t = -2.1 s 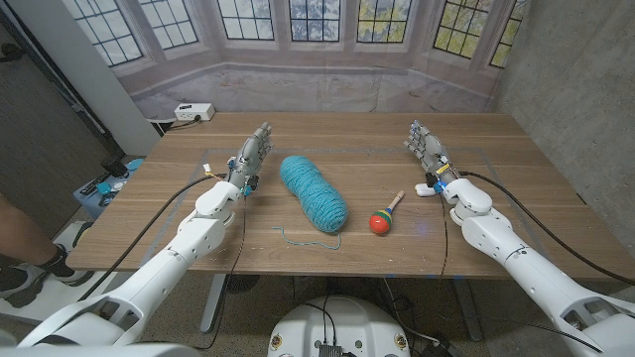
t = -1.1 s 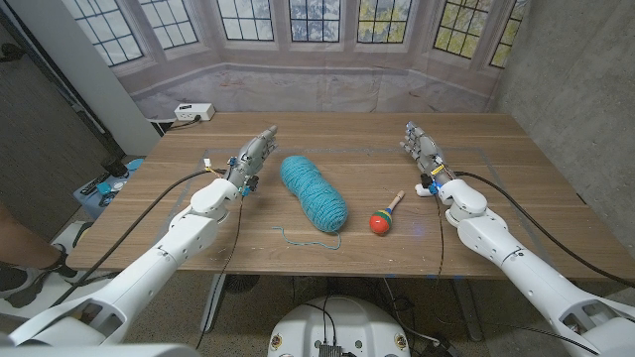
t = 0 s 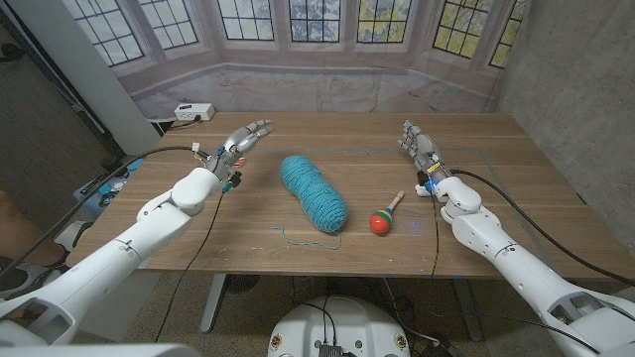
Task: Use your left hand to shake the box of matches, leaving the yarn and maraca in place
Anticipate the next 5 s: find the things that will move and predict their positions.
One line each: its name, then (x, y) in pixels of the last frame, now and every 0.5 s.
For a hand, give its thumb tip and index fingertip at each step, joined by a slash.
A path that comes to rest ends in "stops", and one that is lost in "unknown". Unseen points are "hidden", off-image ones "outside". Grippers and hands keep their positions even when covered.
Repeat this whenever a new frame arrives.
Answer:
left robot hand: (261, 137)/(274, 128) (261, 131)/(267, 128) (262, 130)/(259, 118) (256, 135)/(253, 119) (251, 140)/(246, 120) (246, 144)/(246, 123) (240, 147)/(243, 125) (231, 151)/(239, 131) (228, 151)/(236, 132) (225, 151)/(234, 134) (222, 152)/(231, 135)

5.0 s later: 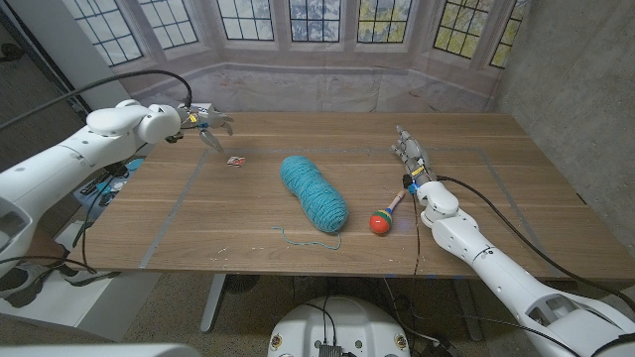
left robot hand: (222, 152)/(231, 135) (222, 153)/(233, 137) (222, 155)/(234, 138) (221, 156)/(235, 140) (222, 158)/(235, 142) (222, 160)/(235, 143) (224, 162)/(236, 145) (227, 164)/(238, 148) (231, 166)/(240, 152) stops

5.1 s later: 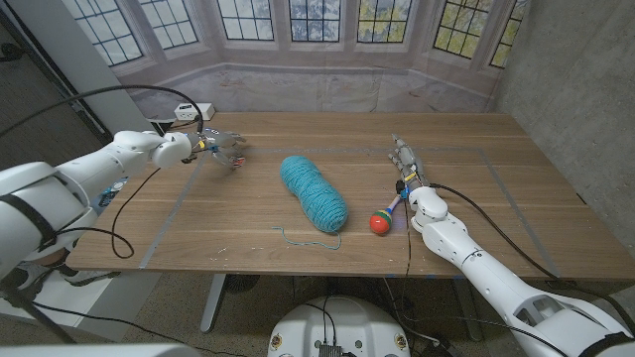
small red and white matchbox: (236, 161) (236, 161) (236, 162) (236, 163) (237, 164) (237, 166) (237, 164) (238, 161) (241, 157) (247, 154) (253, 149)
left robot hand: (233, 167)/(240, 155) (235, 167)/(241, 155) (236, 167)/(241, 156) (237, 169)/(241, 158) (237, 170)/(241, 159) (237, 172)/(241, 161) (237, 170)/(240, 159) (238, 166)/(241, 156) (239, 161)/(243, 153) (243, 156)/(249, 148) (250, 151)/(256, 143)

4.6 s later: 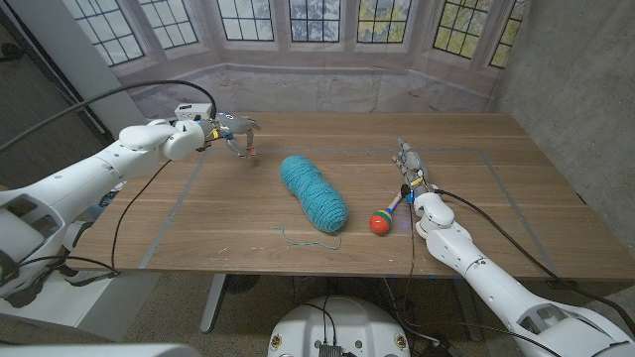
small red and white matchbox: (248, 153) (255, 149) (263, 146) (271, 145) (279, 143) (284, 142) (290, 141) (292, 140) (294, 140) (297, 140) (304, 143)
left robot hand: (244, 155)/(250, 147) (252, 151)/(257, 143) (260, 149)/(265, 140) (268, 148)/(272, 139) (276, 147)/(280, 137) (282, 146)/(285, 135) (288, 145)/(291, 134) (290, 144)/(293, 133) (291, 144)/(293, 133) (294, 144)/(296, 133) (300, 147)/(302, 136)
right robot hand: (393, 159)/(400, 139) (395, 159)/(402, 140) (397, 160)/(404, 141) (398, 161)/(405, 142) (400, 163)/(407, 143) (402, 163)/(408, 143) (403, 163)/(409, 144) (405, 156)/(409, 137) (406, 147)/(409, 129) stops

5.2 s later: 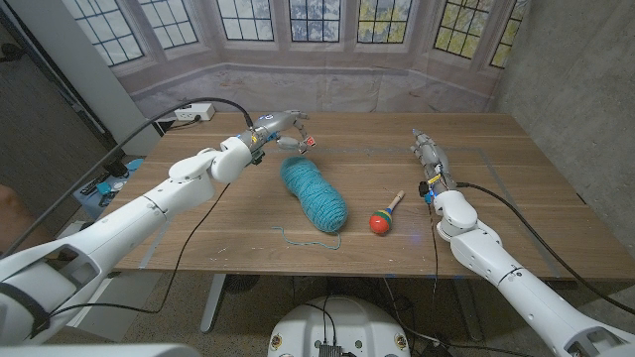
small red and white matchbox: (308, 144) (316, 150) (322, 152) (329, 155) (330, 153) (320, 143) (302, 128) (290, 116) (280, 107) (284, 110) (298, 119)
left robot hand: (304, 148)/(306, 137) (311, 152)/(315, 143) (317, 154)/(321, 145) (324, 156)/(328, 147) (325, 154)/(329, 145) (315, 144)/(318, 135) (298, 130)/(300, 120) (286, 118)/(288, 108) (277, 109)/(278, 99) (280, 112)/(282, 103) (294, 120)/(295, 111)

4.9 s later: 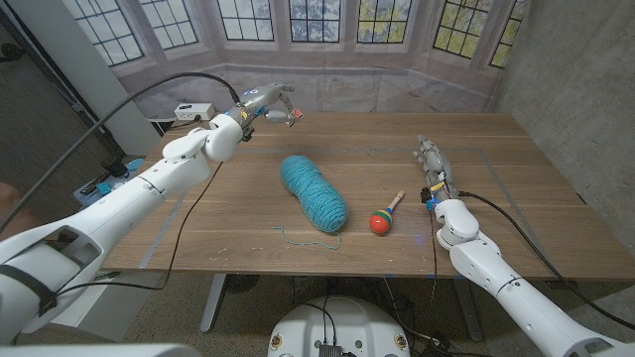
small red and white matchbox: (295, 116) (311, 129) (324, 140) (329, 147) (334, 154) (332, 154) (320, 146) (305, 137) (290, 128) (281, 119) (276, 112)
left robot hand: (291, 118)/(292, 109) (307, 130)/(309, 121) (319, 141)/(322, 132) (324, 147)/(327, 139) (329, 154)/(332, 146) (327, 154)/(330, 147) (315, 146)/(318, 138) (301, 138)/(303, 130) (286, 130)/(288, 121) (277, 121)/(279, 112) (272, 114)/(274, 105)

